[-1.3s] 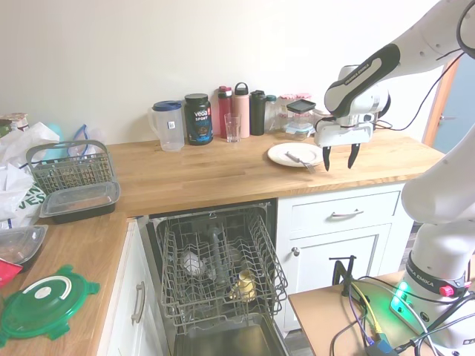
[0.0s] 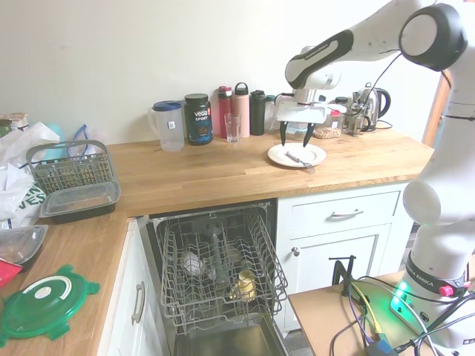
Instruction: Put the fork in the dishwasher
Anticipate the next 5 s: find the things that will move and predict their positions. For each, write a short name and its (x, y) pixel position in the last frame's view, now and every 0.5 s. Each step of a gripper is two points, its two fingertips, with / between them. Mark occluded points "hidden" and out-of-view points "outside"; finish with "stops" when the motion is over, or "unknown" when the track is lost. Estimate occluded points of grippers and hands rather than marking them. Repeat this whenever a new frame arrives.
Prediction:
metal fork: (301, 162) (301, 162) (301, 162) (301, 162) (300, 162) (294, 164) (280, 165) (266, 166) (248, 176) (231, 218) (217, 235)
robot gripper: (284, 146)/(304, 147) (285, 153)/(306, 152) (287, 158)/(305, 157) (290, 159)/(301, 159) (294, 159)/(300, 159) (291, 159)/(294, 159) (276, 159)/(280, 158) (261, 159)/(265, 158) (241, 166)/(246, 164) (225, 210)/(228, 208) (211, 228)/(214, 225)

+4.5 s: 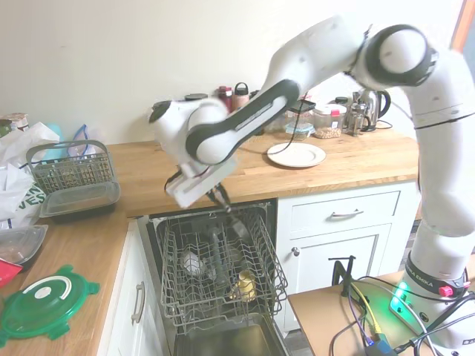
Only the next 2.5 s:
metal fork: (232, 217) (217, 235) (211, 240) (212, 242) (214, 260) (216, 278)
robot gripper: (226, 209)/(229, 207) (211, 227)/(215, 224) (205, 233)/(209, 231) (203, 235)/(212, 230) (199, 235)/(214, 225) (196, 234)/(217, 220)

